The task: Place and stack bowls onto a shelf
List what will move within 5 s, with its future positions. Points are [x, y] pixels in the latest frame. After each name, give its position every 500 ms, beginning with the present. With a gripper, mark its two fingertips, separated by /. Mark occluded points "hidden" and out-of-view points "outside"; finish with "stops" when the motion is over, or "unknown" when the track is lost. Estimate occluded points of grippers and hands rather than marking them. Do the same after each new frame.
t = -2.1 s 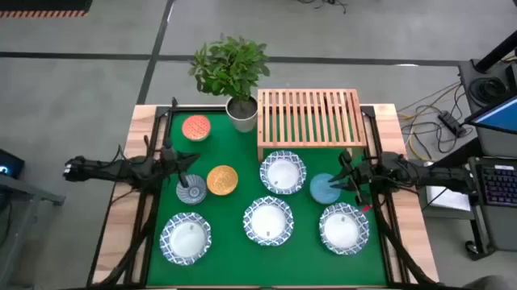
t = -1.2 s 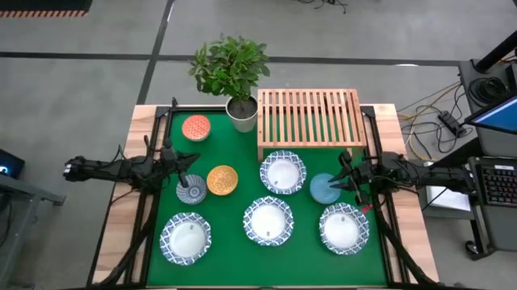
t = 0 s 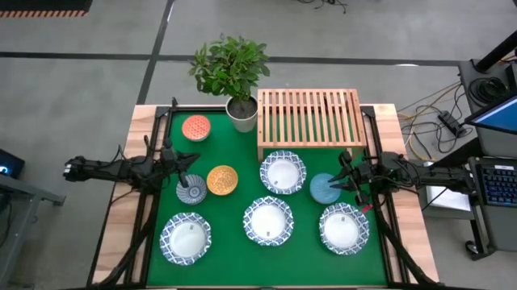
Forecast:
robot's left gripper: [200, 155]/[200, 155] [200, 155]/[200, 155] [200, 155]/[200, 155] [199, 152]/[199, 152] [194, 145]/[194, 145] [199, 150]/[199, 150] [221, 192]/[221, 192] [199, 238]/[199, 238] [199, 245]/[208, 251] [204, 246]/[212, 252] [203, 248]/[204, 248]
robot's right gripper: [326, 188]/[325, 184] [326, 188]/[325, 184] [324, 177]/[324, 174] [329, 151]/[328, 149] [313, 153]/[314, 151] [313, 146]/[314, 143] stops

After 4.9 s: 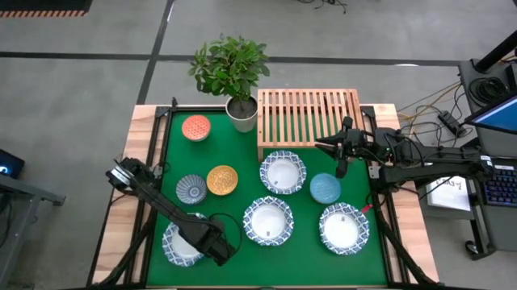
blue and white patterned plate: [187, 239] [209, 233] [253, 186] [271, 144] [279, 116] [282, 114] stops
robot's left gripper: [205, 248]/[207, 250] [208, 249]/[208, 249] [246, 205]/[246, 205] [268, 156]/[268, 156] [274, 133]/[274, 133] [277, 128]/[276, 134] [272, 123]/[271, 134] [259, 172]/[257, 184] [236, 172]/[238, 183] [222, 177]/[223, 188] [215, 173]/[216, 184]
robot's right gripper: [314, 144]/[315, 140] [313, 151]/[314, 147] [313, 168]/[312, 165] [311, 171]/[311, 168] [311, 171]/[311, 168] [311, 171]/[311, 168] [311, 168]/[311, 165] [304, 168]/[304, 165] [282, 174]/[282, 170] [260, 185]/[260, 182] [238, 192]/[238, 189]

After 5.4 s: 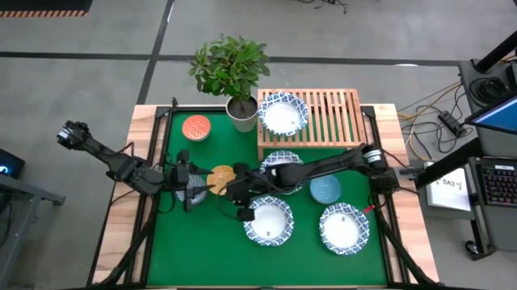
robot's right gripper: [225, 197]/[225, 193] [218, 201]/[217, 194] [221, 197]/[220, 187] [221, 196]/[220, 188] [222, 192]/[221, 190] [222, 192]/[222, 192] [237, 187]/[237, 187] [299, 121]/[299, 120] [322, 113]/[322, 113] [321, 117]/[321, 117] [318, 116]/[320, 114]

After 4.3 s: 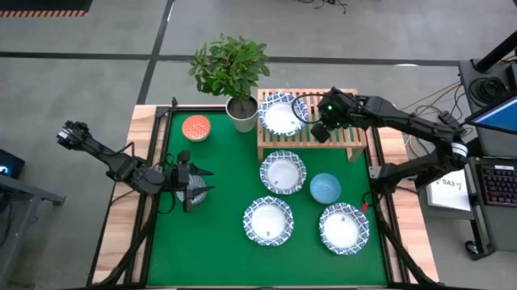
blue and white patterned plate: [268, 221] [268, 221] [268, 221] [268, 221] [268, 221] [268, 221] [267, 220] [265, 218] [261, 217] [258, 216] [250, 206]
robot's right gripper: [322, 117]/[322, 117] [319, 116]/[320, 115] [316, 113]/[321, 108] [295, 153]/[297, 146] [284, 203]/[284, 195] [278, 232]/[276, 225] [287, 243]/[284, 236] [284, 238]/[282, 231] [280, 233]/[277, 227] [276, 234]/[273, 228] [274, 230]/[273, 229]

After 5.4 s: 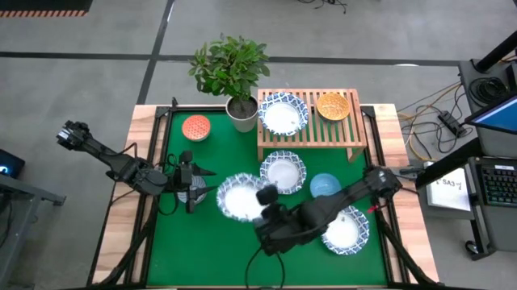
blue and white patterned plate: [243, 197] [272, 125] [287, 106] [286, 110] stops
gray striped bowl with pink outside: [191, 189] [191, 189] [191, 189] [191, 189] [191, 189] [191, 189] [191, 189] hidden [191, 189] [191, 189] [208, 185]
robot's left gripper: [217, 175]/[218, 186] [217, 175]/[218, 186] [217, 175]/[218, 186] [217, 175]/[218, 186] [217, 175]/[218, 186] [217, 175]/[218, 186] [220, 180]/[222, 189] [203, 193]/[207, 202] [199, 198]/[201, 204] [200, 200]/[201, 203] [209, 206]/[209, 207]
robot's right gripper: [263, 212]/[262, 212] [284, 145]/[284, 145] [294, 122]/[294, 122] [292, 123]/[292, 120] [291, 135]/[292, 127] [283, 166]/[284, 159] [290, 193]/[290, 186] [292, 194]/[293, 188] [294, 195]/[294, 190] stops

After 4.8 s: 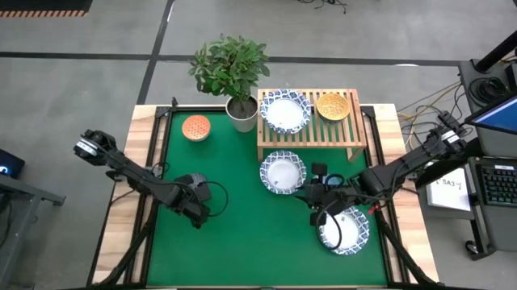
gray striped bowl with pink outside: [193, 188] [225, 183] [254, 155] [283, 135] [299, 116] [305, 106] [311, 101] [320, 96] [324, 98] [329, 100] [330, 102]
robot's left gripper: [201, 201]/[201, 202] [228, 199]/[228, 199] [259, 170]/[259, 170] [287, 151]/[287, 152] [305, 132]/[305, 133] [310, 123]/[310, 124] [316, 116]/[316, 117] [325, 112]/[325, 112] [333, 115]/[333, 116] stops
robot's right gripper: [295, 196]/[295, 190] [300, 201]/[300, 196] [316, 200]/[315, 197] [327, 192]/[326, 190] stops

